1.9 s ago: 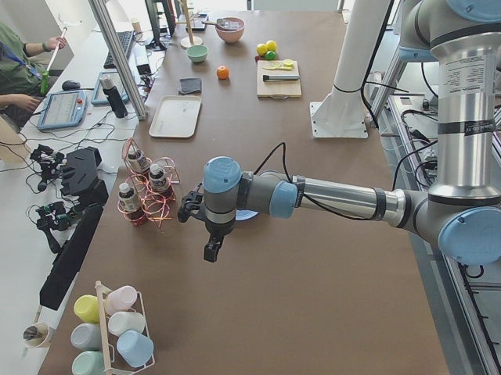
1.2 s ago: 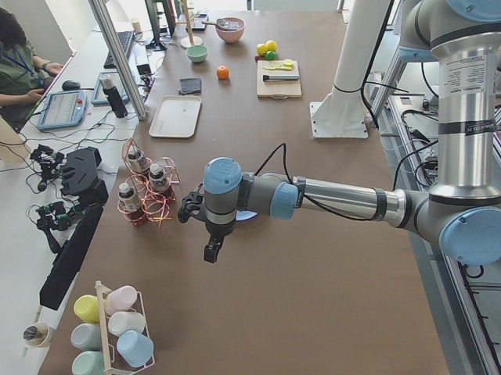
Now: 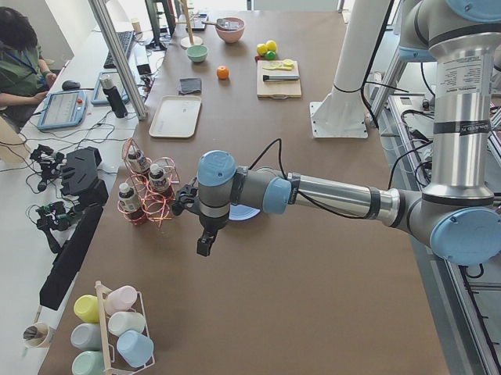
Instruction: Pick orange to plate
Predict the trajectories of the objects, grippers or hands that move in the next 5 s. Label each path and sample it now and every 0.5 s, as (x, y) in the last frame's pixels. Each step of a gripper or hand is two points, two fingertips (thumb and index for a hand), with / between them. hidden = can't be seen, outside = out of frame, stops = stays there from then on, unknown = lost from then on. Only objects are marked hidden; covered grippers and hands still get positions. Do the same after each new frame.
reacher stick with green handle: hidden hidden (39, 97) (44, 95) (46, 94) (48, 94) (49, 93) (50, 91) (51, 89) stops
robot's left gripper: (205, 250)/(218, 226) (202, 245)/(216, 222) (200, 243)/(214, 220) (200, 244)/(214, 222) (197, 244)/(212, 222) (201, 255)/(215, 231) (202, 257)/(217, 234) (203, 247)/(217, 224) (214, 223)/(222, 201) (221, 227)/(226, 206) (226, 230)/(231, 210)

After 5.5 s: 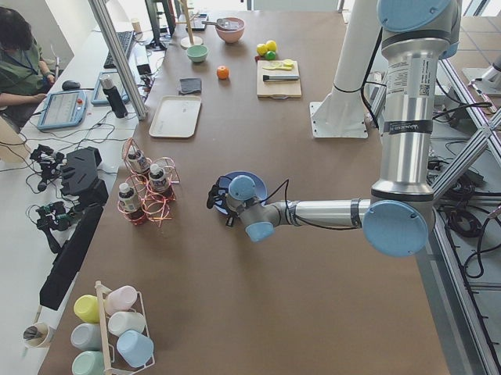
blue plate: (240, 194) (243, 186) (243, 186) (242, 187) (242, 187) (242, 187) (247, 185) (250, 176) (246, 155) (241, 135) (248, 124)
robot's left gripper: (230, 219)/(232, 214) (231, 208)/(232, 206) (221, 187)/(221, 187) (227, 202)/(230, 190) (239, 214)/(243, 194) (243, 214)/(247, 197) (245, 208)/(246, 203) (245, 203)/(245, 202) (239, 179)/(239, 178) (237, 155)/(237, 155) (243, 136)/(243, 135)
robot's right gripper: (241, 3)/outside (240, 3)/outside (238, 3)/outside (237, 5)/outside (237, 6)/(237, 0) (237, 6)/(237, 0) (237, 6)/(237, 0) (237, 6)/(237, 0) (233, 6)/(233, 1) (228, 20)/(228, 14) (226, 31)/(226, 25)

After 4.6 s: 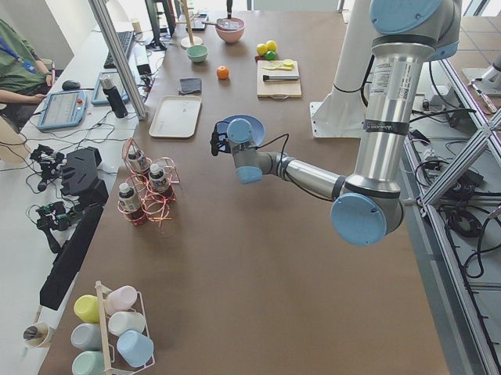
blue plate: (240, 132) (249, 122) (255, 115) (253, 115) (250, 115) stops
robot's left gripper: (238, 153)/(238, 152) (246, 134)/(246, 133) (259, 130)/(259, 129) (258, 129)/(258, 128) (252, 129)/(252, 128) (244, 123)/(242, 110) (240, 116)/(237, 99) stops
robot's right gripper: (227, 21)/(228, 15) (225, 33)/(226, 26) (224, 39)/(224, 32) (223, 44)/(224, 37) (223, 44)/(224, 37) (223, 45)/(224, 38) (217, 60)/(218, 52) (218, 73)/(219, 64) (219, 75)/(220, 66) stops

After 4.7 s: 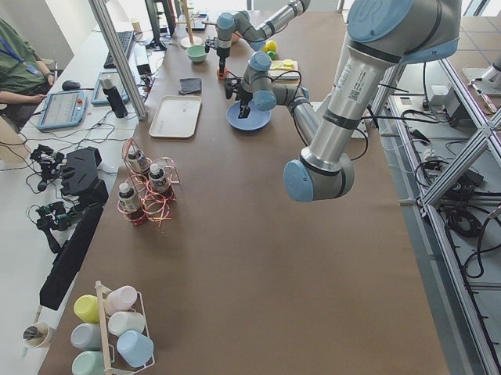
orange: (223, 73) (217, 73) hidden hidden (249, 110) stops
reacher stick with green handle: (54, 91) (54, 91) (54, 90) (54, 89) (54, 89) (54, 89) (54, 89) (54, 89) (48, 83) (42, 77) (39, 69)
hand on the left: (44, 95)/(45, 98) (44, 94)/(45, 97) (44, 94)/(45, 97) (44, 94)/(45, 97) (44, 94)/(45, 97) (44, 94)/(45, 97) (44, 94)/(45, 97) (44, 93)/(45, 97) (41, 89)/(43, 94) (36, 82)/(39, 89) (19, 66)/(23, 71)
hand on the right: (52, 77)/(53, 83) (52, 77)/(53, 83) (52, 77)/(52, 83) (52, 77)/(52, 83) (52, 77)/(52, 83) (52, 77)/(52, 83) (52, 77)/(52, 83) (51, 77)/(52, 83) (48, 74)/(51, 80) (45, 70)/(50, 76) (39, 58)/(49, 62)
robot's left gripper: (239, 118)/(236, 102) (236, 117)/(234, 101) (223, 128)/(224, 111) (208, 143)/(210, 125) (204, 169)/(210, 151) (205, 180)/(211, 161) (205, 182)/(211, 163) (206, 182)/(211, 164) (206, 188)/(212, 169) (207, 208)/(214, 188) (217, 238)/(224, 216)
robot's right gripper: (220, 77)/(220, 68) (216, 76)/(217, 69) (213, 81)/(213, 74) (222, 97)/(221, 89) (240, 110)/(238, 101) (250, 118)/(247, 108) (249, 118)/(247, 109) (250, 118)/(246, 106) (239, 94)/(236, 83) (227, 58)/(225, 48) (230, 31)/(229, 22)

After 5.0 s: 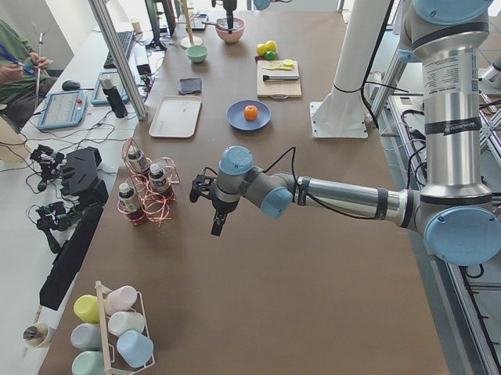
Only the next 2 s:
reacher stick with green handle: (39, 69) (38, 67) (35, 63) (26, 53) (17, 42)
hand on the left: (20, 66)/(23, 70) (14, 91)/(18, 99) (14, 102)/(19, 113) (24, 89)/(30, 97) (34, 75)/(42, 81)
hand on the right: (39, 58)/(49, 63) (40, 54)/(49, 57) (40, 51)/(48, 54) (38, 51)/(46, 54) (36, 50)/(43, 54)
robot's left gripper: (217, 237)/(224, 215) (221, 266)/(227, 240) (217, 267)/(223, 241) (221, 261)/(228, 235) (230, 264)/(235, 237)
robot's right gripper: (230, 32)/(229, 23) (239, 13)/(239, 4) (247, 4)/outside stops

